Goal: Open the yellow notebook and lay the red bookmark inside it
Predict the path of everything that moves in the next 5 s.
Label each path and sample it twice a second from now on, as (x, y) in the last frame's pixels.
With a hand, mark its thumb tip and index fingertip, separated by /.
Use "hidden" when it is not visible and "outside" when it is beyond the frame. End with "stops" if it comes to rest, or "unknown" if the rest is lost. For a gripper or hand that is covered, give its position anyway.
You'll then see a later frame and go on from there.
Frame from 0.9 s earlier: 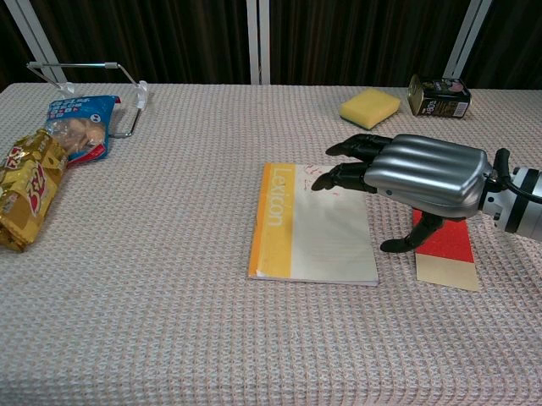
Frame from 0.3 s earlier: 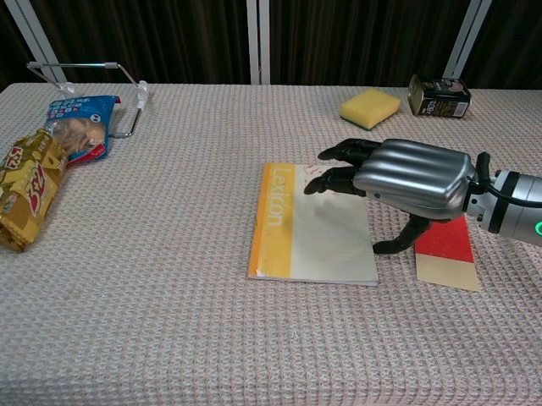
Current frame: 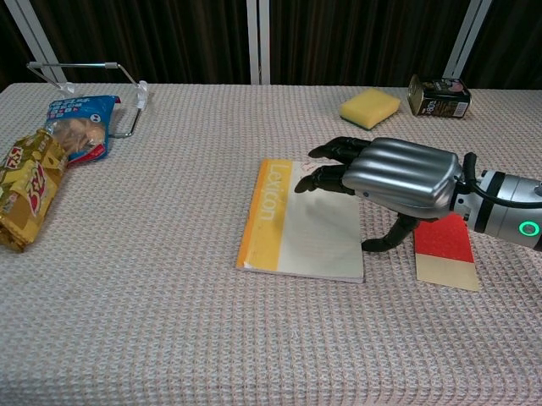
yellow notebook: (304, 219) (278, 207) (262, 203) (329, 209) (334, 214) (307, 213) (274, 207) (266, 207) stops
right robot hand: (363, 246)/(296, 191) (331, 224)/(291, 192) (299, 217)/(296, 210) (378, 192)/(371, 186) (341, 177)/(335, 173) (245, 176)/(238, 173) (186, 178)/(180, 175) (170, 197)/(144, 200) (195, 163)/(86, 124) (429, 167)/(360, 114) (490, 230)/(414, 200)

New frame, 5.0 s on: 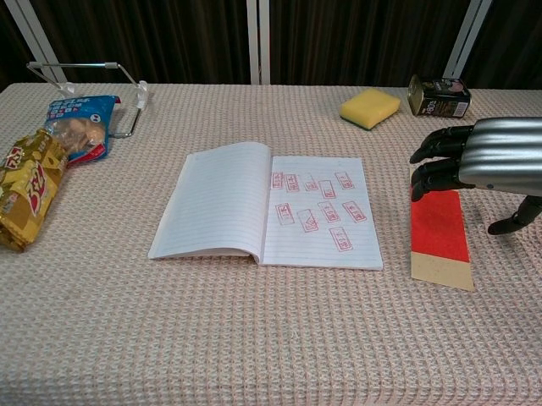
red bookmark with tan ends: (439, 228) (439, 228) (446, 226) (403, 199) (335, 202) (301, 204) (290, 206) stops
right robot hand: (490, 230)/(414, 200) (473, 242)/(406, 218) (473, 243)/(415, 223) (430, 212)/(371, 191) (361, 212)/(305, 198) (327, 213)/(271, 200) (320, 205)/(258, 188) (326, 160)/(289, 151) (317, 143)/(297, 140) (308, 149)/(293, 150) (306, 156)/(290, 154)

